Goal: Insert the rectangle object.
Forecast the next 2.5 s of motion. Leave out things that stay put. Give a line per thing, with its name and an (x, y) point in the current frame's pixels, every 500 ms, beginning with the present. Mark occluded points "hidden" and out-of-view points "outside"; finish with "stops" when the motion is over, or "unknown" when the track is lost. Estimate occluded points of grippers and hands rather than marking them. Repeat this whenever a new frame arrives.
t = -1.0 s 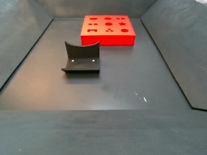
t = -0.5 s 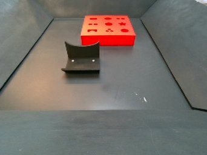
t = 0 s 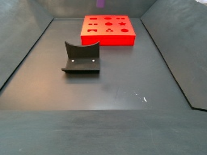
purple rectangular peg: (100, 3) (98, 6) (95, 8) (92, 9) stops

